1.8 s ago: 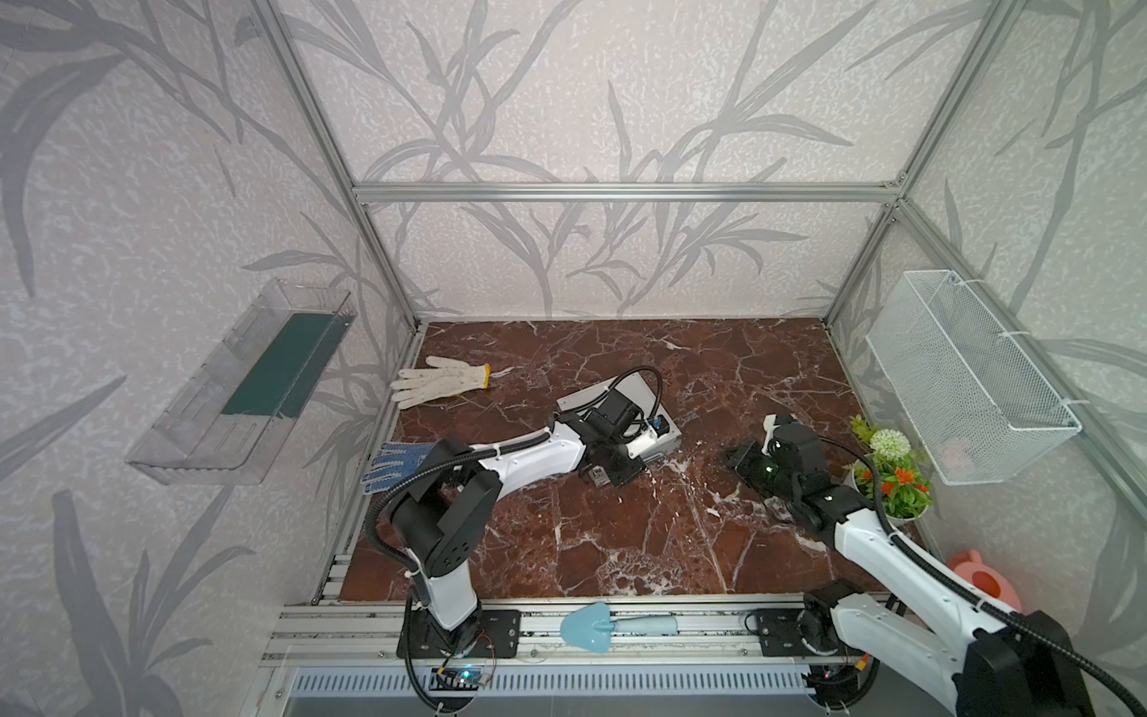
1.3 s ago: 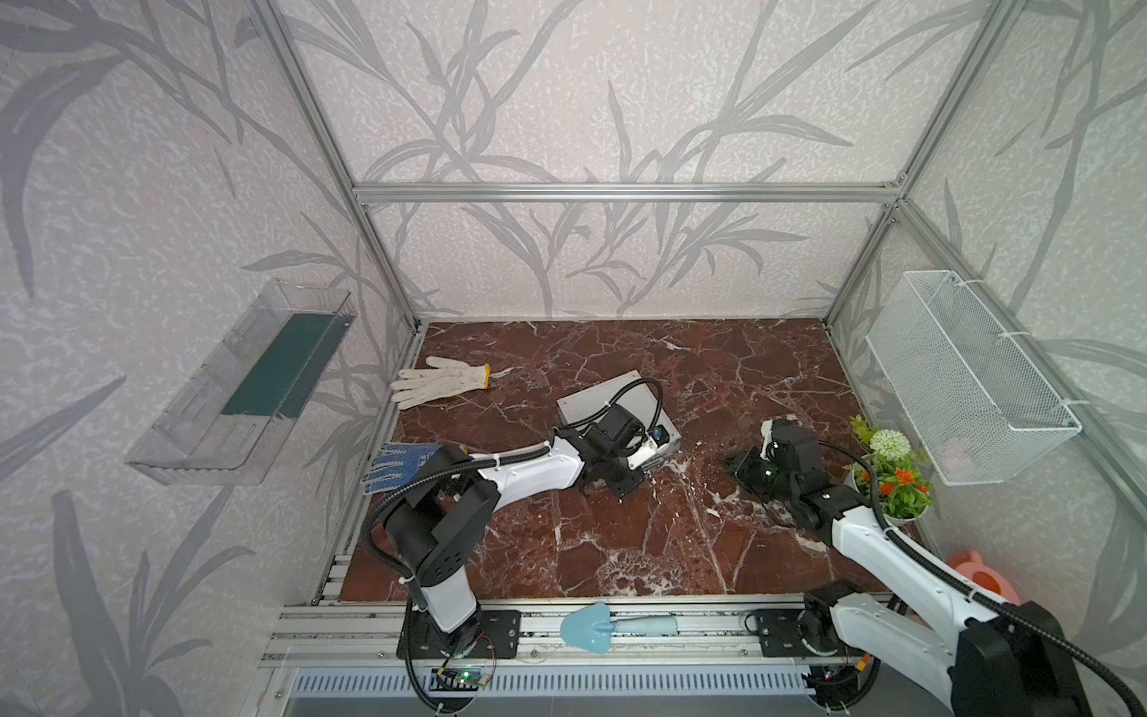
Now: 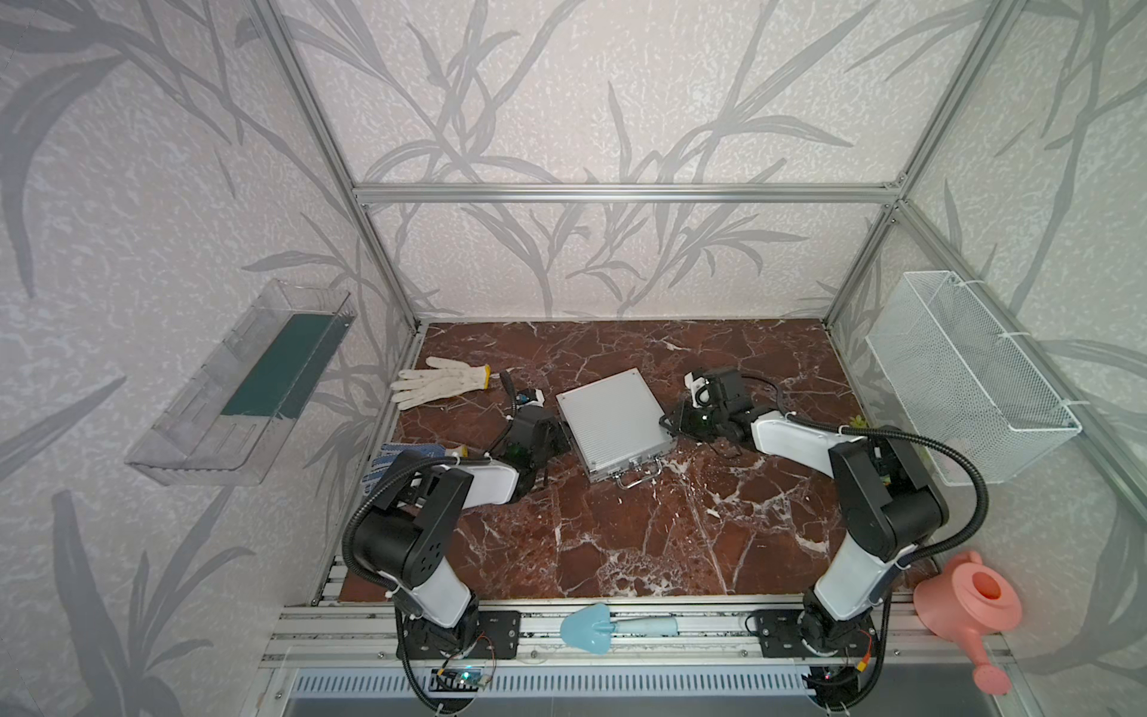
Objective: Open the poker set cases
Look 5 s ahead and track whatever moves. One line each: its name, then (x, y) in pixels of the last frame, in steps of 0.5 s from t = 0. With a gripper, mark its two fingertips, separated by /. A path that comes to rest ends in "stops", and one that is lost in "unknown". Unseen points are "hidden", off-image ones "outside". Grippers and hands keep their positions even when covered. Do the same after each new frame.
silver aluminum poker case: (617, 423) (627, 418) (636, 418) (636, 418) (636, 418) (638, 414) stops
robot's left gripper: (561, 426)/(567, 424) (575, 402)/(580, 401) (577, 394)/(596, 390) (514, 384)/(551, 375) (548, 409)/(578, 404) (579, 413)/(608, 408) (590, 420)/(618, 415) (592, 422)/(617, 418) stops
robot's right gripper: (659, 421)/(668, 425) (665, 429)/(673, 433) (679, 430)/(692, 437) (688, 439)/(703, 441) (659, 474)/(671, 477) (668, 455)/(680, 458) (654, 452)/(665, 452) (634, 458)/(647, 457) (628, 459)/(641, 458) (629, 458)/(642, 456) (626, 449)/(638, 445)

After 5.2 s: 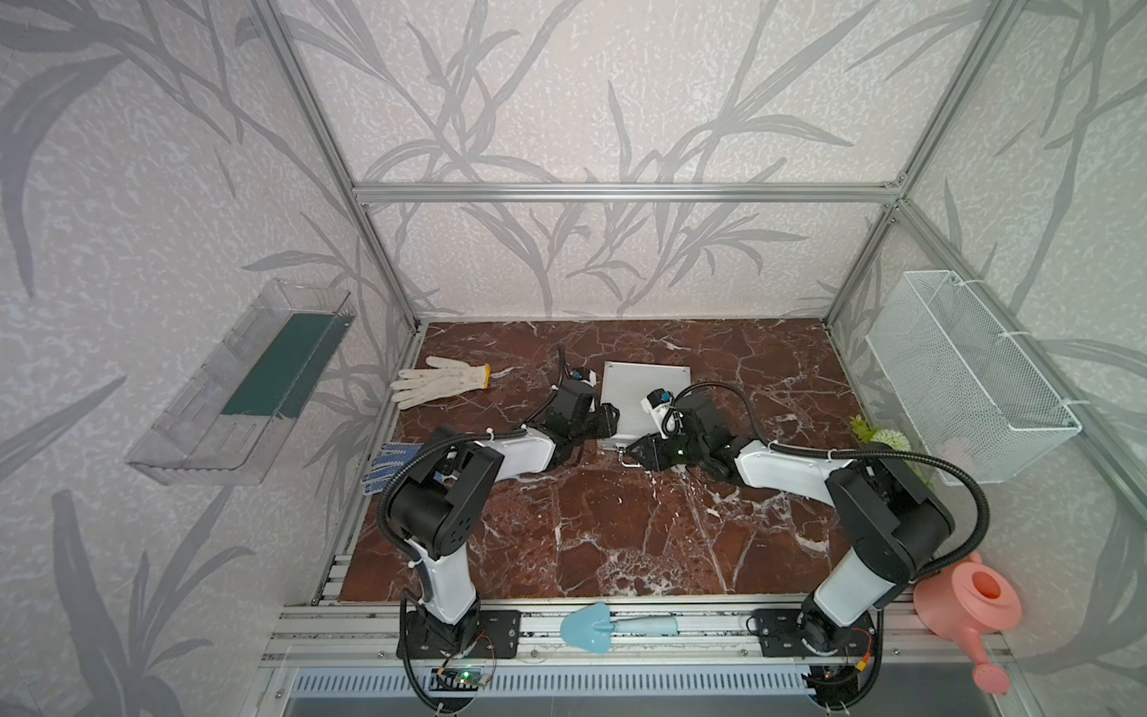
robot's right gripper: (627, 450)/(640, 446) (652, 447)/(667, 443) (632, 464)/(645, 462) (625, 459)/(636, 458) (628, 451)/(638, 449) (632, 457)/(643, 455) (649, 439)/(657, 438) (648, 454)/(653, 454) (648, 451)/(654, 451) (688, 407)/(706, 408) (688, 413)/(703, 416)

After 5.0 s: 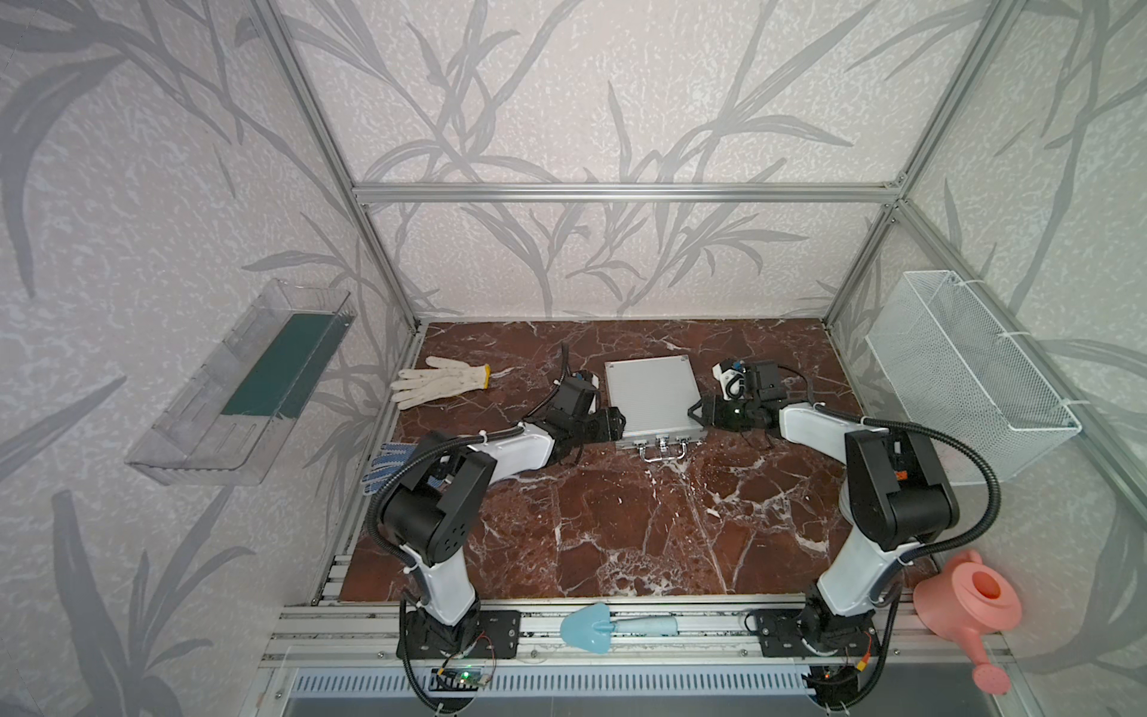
robot's left gripper: (596, 424)/(624, 420) (606, 420)/(625, 417) (603, 421)/(621, 418) (605, 402)/(623, 399) (616, 377)/(634, 376) (590, 407)/(619, 405) (602, 410)/(630, 407) (604, 410)/(630, 407) (604, 415)/(630, 413) (605, 417)/(631, 415) (610, 409)/(635, 407)
robot's right gripper: (688, 413)/(703, 416) (684, 419)/(696, 423) (682, 432)/(694, 435) (681, 412)/(697, 417) (682, 426)/(703, 438) (681, 415)/(705, 424) (673, 429)/(692, 435) (677, 423)/(691, 428) (673, 418)/(695, 424) (671, 424)/(695, 431) (676, 434)/(700, 442)

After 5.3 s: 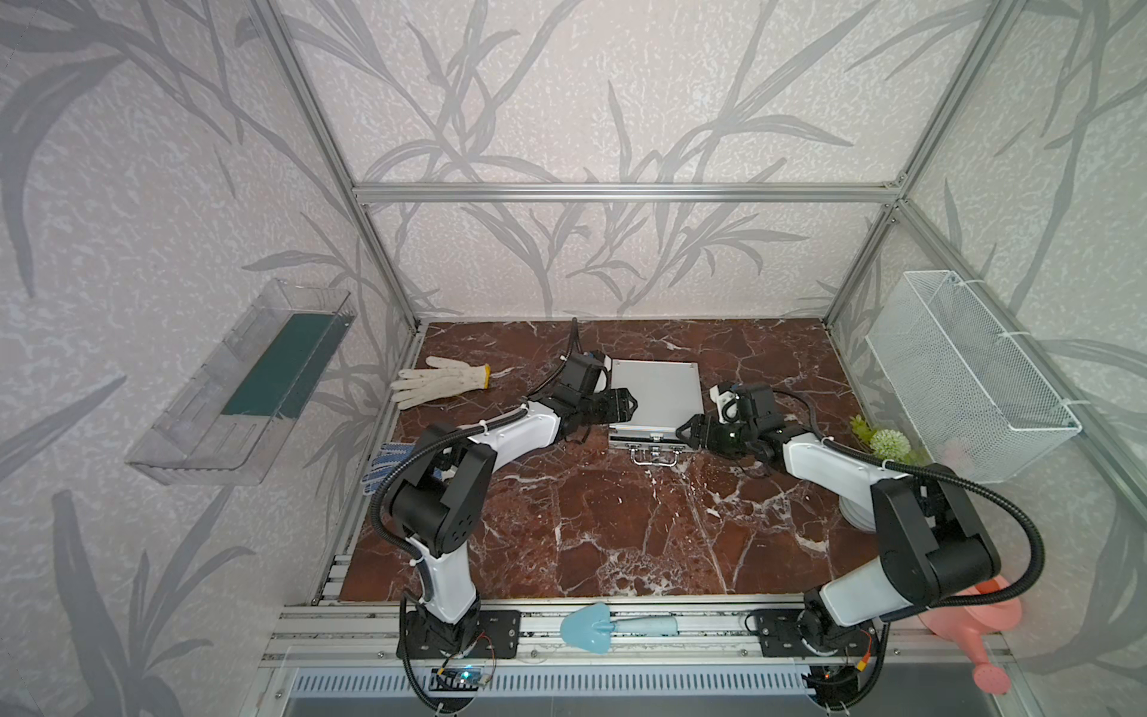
silver aluminum poker case: (656, 405) (652, 402) (643, 392) (641, 380) (642, 369) stops
robot's left gripper: (611, 407)/(637, 404) (606, 396)/(639, 394) (576, 358)/(615, 356) (585, 411)/(620, 415) (601, 427)/(633, 431) (611, 420)/(642, 423) (620, 421)/(650, 423) (614, 421)/(647, 424) (600, 404)/(635, 408) (577, 409)/(614, 411) (564, 406)/(601, 406)
robot's right gripper: (676, 433)/(699, 441) (676, 416)/(696, 426) (672, 376)/(688, 387) (668, 333)/(681, 344) (667, 315)/(680, 326) (662, 306)/(674, 318) (663, 302)/(674, 314) (664, 300)/(675, 311) (667, 299)/(678, 310) (670, 288)/(681, 298) (672, 307)/(684, 318)

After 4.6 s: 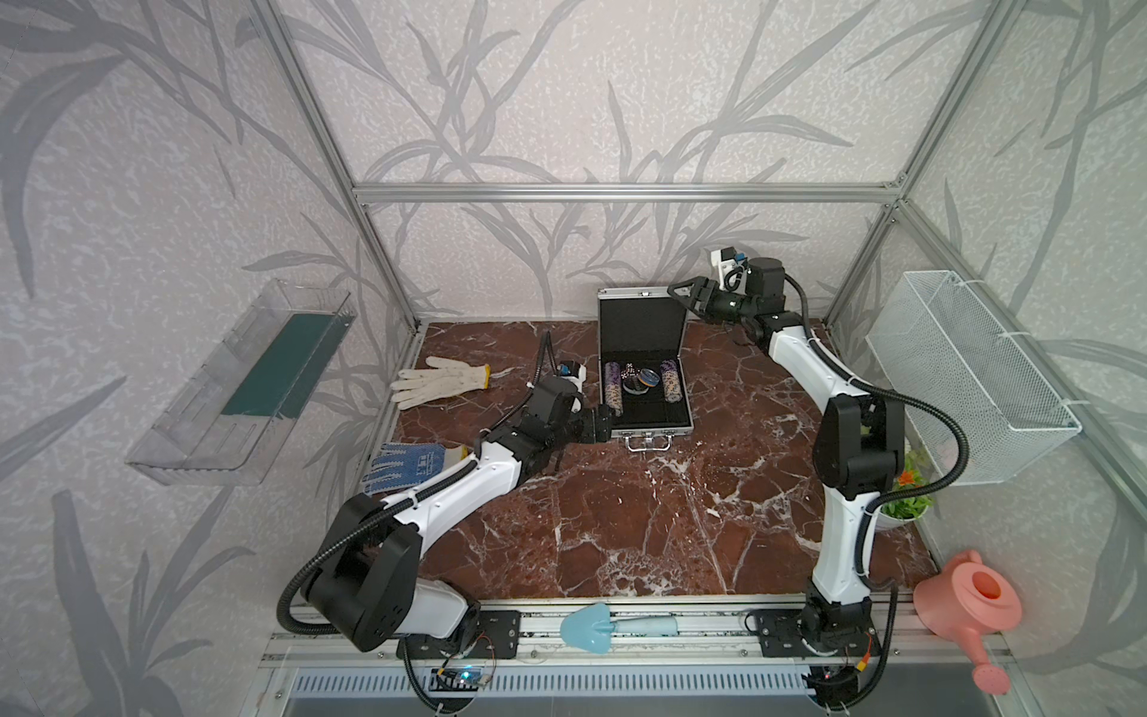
robot's left gripper: (575, 410)/(612, 412) (558, 405)/(595, 405) (494, 403)/(536, 393) (437, 427)/(479, 409) stops
robot's right gripper: (669, 288)/(681, 298) (674, 307)/(686, 317) (697, 346)/(716, 350) (750, 430)/(785, 431) (745, 424)/(781, 424) (738, 416)/(782, 414) stops

